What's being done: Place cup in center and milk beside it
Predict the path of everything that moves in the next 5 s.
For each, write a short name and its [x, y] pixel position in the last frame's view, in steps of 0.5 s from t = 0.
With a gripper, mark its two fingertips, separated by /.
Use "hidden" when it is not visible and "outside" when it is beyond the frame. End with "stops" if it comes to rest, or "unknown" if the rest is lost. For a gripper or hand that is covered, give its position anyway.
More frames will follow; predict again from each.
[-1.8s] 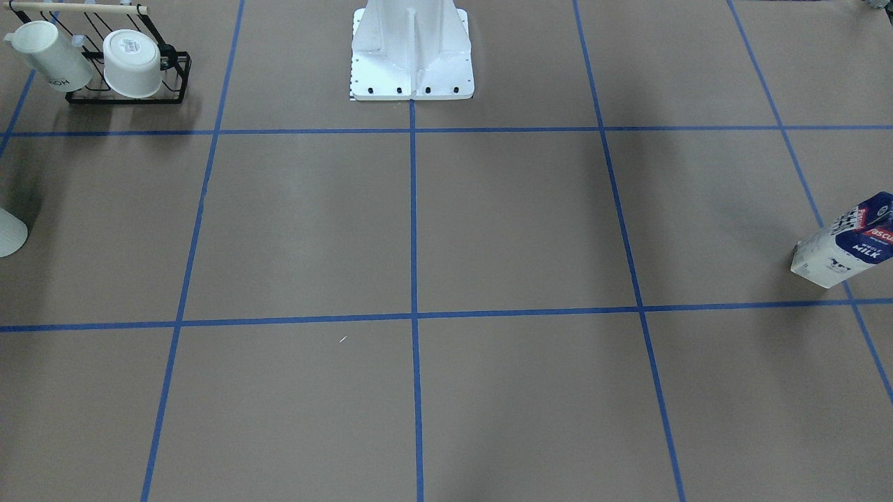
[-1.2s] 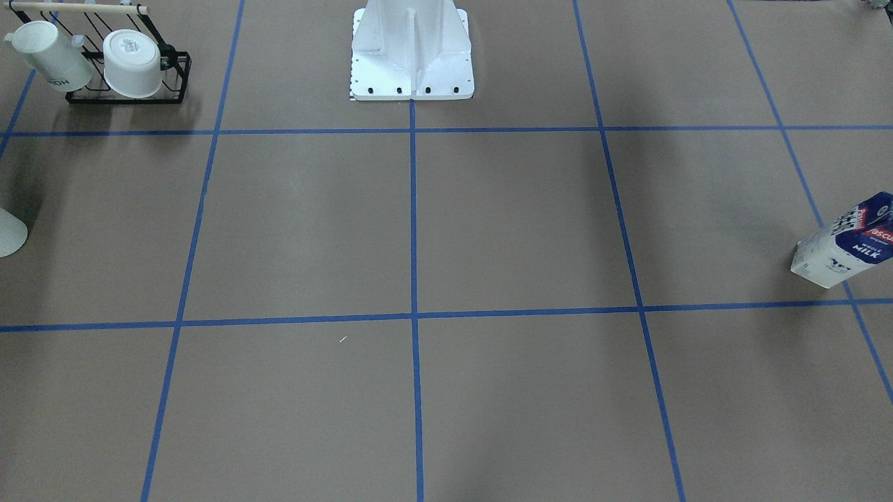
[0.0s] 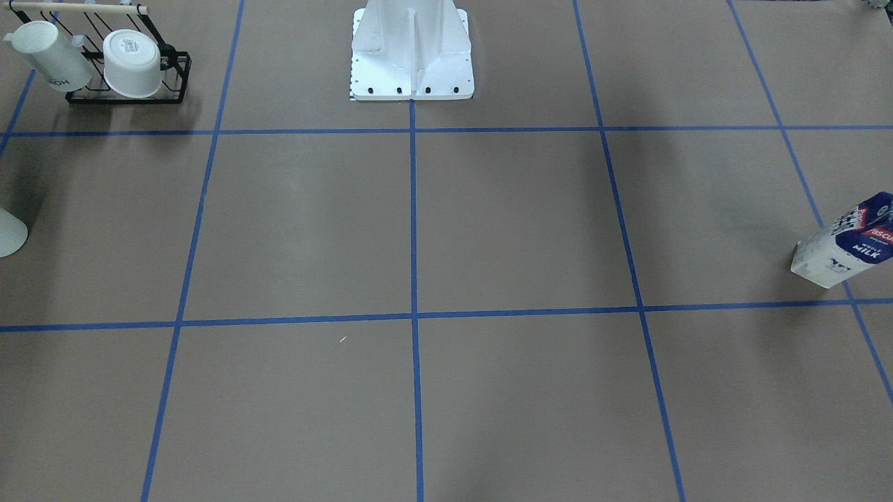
white cup: [4, 231] [4, 231] [4, 231] [4, 231] [4, 231] [10, 255] [80, 283] [211, 312] [299, 302] [380, 286] [405, 281]
robot's right gripper: outside outside outside outside outside outside outside [222, 318]/[220, 318] [349, 302]/[346, 302] [378, 283]/[376, 283] [387, 278]/[371, 280]

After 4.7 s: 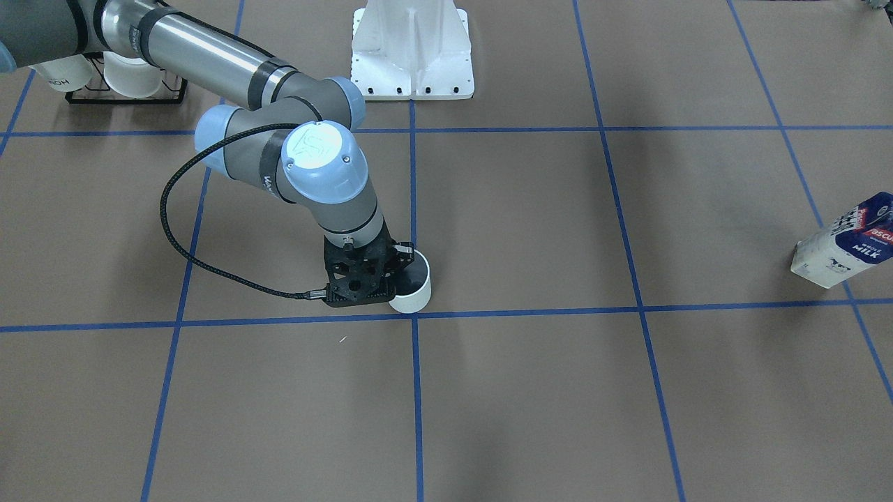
robot's left gripper: outside outside outside outside outside/[889, 196] outside/[875, 203] outside/[876, 212] outside/[862, 213] outside/[859, 209] outside/[852, 206] [883, 225]/[855, 214]
robot's right gripper: [379, 281]/[377, 281] [393, 277]/[364, 281] [362, 291]/[305, 296] [275, 286]/[211, 288] [255, 279]/[189, 280] [254, 279]/[188, 280] stops

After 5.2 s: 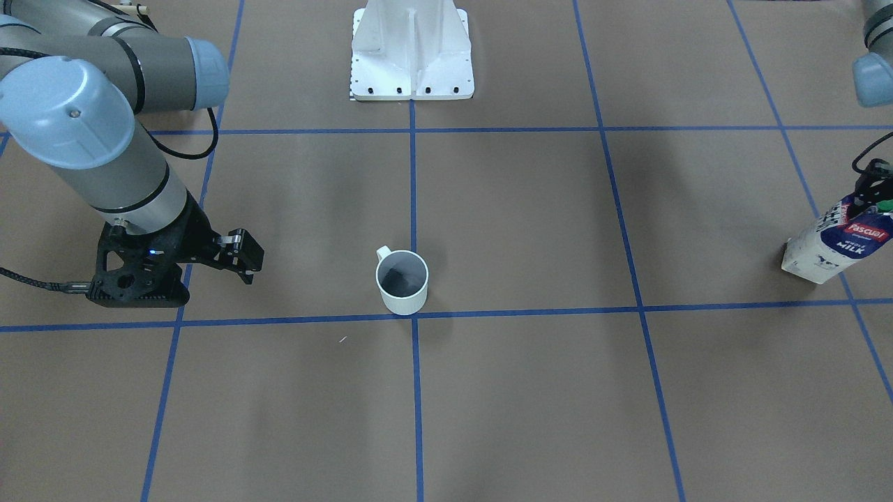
blue and white milk carton: [839, 240] [775, 244] [710, 249] [625, 261] [534, 276] [448, 290] stops
robot's left gripper: [878, 224]/[852, 213] [869, 218]/[841, 206] [771, 234]/[744, 227] [601, 243]/[574, 238] [494, 286]/[466, 284] [469, 279]/[442, 278] [484, 263]/[424, 258] [588, 270]/[524, 263] [775, 294]/[708, 284] [869, 266]/[810, 265] outside/[858, 241]
robot's right gripper: [248, 278]/[182, 278] [249, 275]/[183, 275] [244, 266]/[179, 266] [237, 261]/[172, 262] [235, 261]/[170, 262] [235, 261]/[170, 262] [234, 257]/[170, 259] [210, 257]/[145, 258] [57, 261]/outside outside outside

